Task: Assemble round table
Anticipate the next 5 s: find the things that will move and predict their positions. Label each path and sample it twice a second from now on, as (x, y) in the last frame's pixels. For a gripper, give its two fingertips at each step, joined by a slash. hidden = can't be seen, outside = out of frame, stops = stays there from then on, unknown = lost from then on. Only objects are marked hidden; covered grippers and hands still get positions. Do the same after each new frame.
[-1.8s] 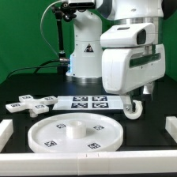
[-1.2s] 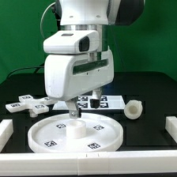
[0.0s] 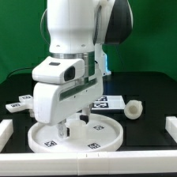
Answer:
white round tabletop: (76, 134) (76, 134) (76, 134) (99, 137) (112, 137) (124, 137) (127, 137) stops
gripper: (66, 136)/(82, 124) (67, 135)/(79, 126) (68, 134)/(78, 127) (91, 137)/(100, 129) (115, 137)/(123, 129) (119, 137)/(128, 129) (116, 132)/(129, 121) (112, 112)/(129, 104) (111, 111)/(133, 104) (114, 106)/(142, 103) (116, 105)/(144, 104)

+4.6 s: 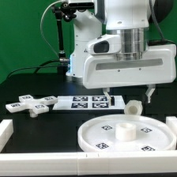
white round tabletop: (127, 137) (127, 137) (127, 137) (127, 137) (127, 137) (127, 137) (127, 137) (126, 137) (122, 137) stops
white cylindrical table leg: (133, 109) (133, 109) (133, 109) (133, 109) (133, 109) (133, 109) hidden hidden hidden hidden (128, 82)
gripper: (115, 105)/(143, 103) (116, 104)/(144, 105) (116, 106)/(144, 106) (117, 104)/(145, 104) (117, 105)/(145, 105) (118, 111)/(144, 111) (118, 113)/(145, 114) (123, 114)/(140, 114) (120, 100)/(137, 100) (119, 92)/(137, 90) (118, 85)/(138, 82)

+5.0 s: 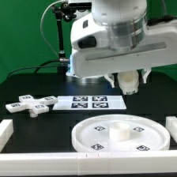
white cylindrical table leg: (128, 82) (125, 83) (120, 87) (113, 91) (116, 95) (115, 99) (120, 101) (120, 105) (121, 108) (122, 110) (119, 110)
gripper: (118, 85)/(138, 82) (115, 87)/(135, 84) (109, 84)/(130, 81) (101, 87)/(122, 84) (107, 90)/(128, 88) (105, 91)/(126, 89) (111, 93)/(132, 91) (111, 98)/(131, 96) (113, 101)/(132, 99) (113, 101)/(133, 100) (101, 100)/(132, 98)

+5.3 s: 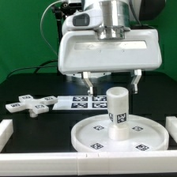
white round tabletop: (120, 136) (120, 136) (120, 136) (120, 136) (119, 136) (118, 136) (119, 136) (121, 136) (123, 135) (125, 135) (125, 135)
white cylindrical table leg: (118, 110) (115, 109) (114, 108) (114, 108) (113, 108) (113, 109) (115, 109) (118, 110) (121, 109) (123, 109) (124, 109)
gripper: (96, 96)/(128, 94) (97, 96)/(129, 93) (102, 98)/(133, 91) (102, 100)/(132, 92) (96, 103)/(125, 96) (101, 102)/(120, 98) (102, 102)/(121, 99) (110, 101)/(128, 102) (114, 100)/(130, 103) (119, 99)/(131, 104) (130, 99)/(130, 106)

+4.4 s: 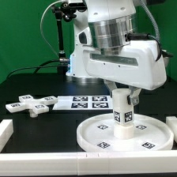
gripper: (118, 99)/(131, 103) (128, 99)/(130, 106) (129, 97)/(130, 105) (125, 95)/(138, 104) (114, 97)/(141, 101) (111, 99)/(142, 98) (113, 100)/(144, 94) (114, 103)/(141, 93) (121, 105)/(138, 94) (121, 108)/(129, 95) (129, 107)/(123, 95)

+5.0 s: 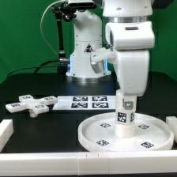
gripper: (129, 107)/(123, 95) (129, 108)/(118, 96) (126, 105)/(119, 98) (122, 106)/(123, 98) (119, 105)/(127, 98) (116, 104)/(131, 99) (117, 103)/(136, 101) (117, 102)/(137, 102) (120, 101)/(135, 104) (125, 100)/(136, 104) (122, 99)/(139, 105)

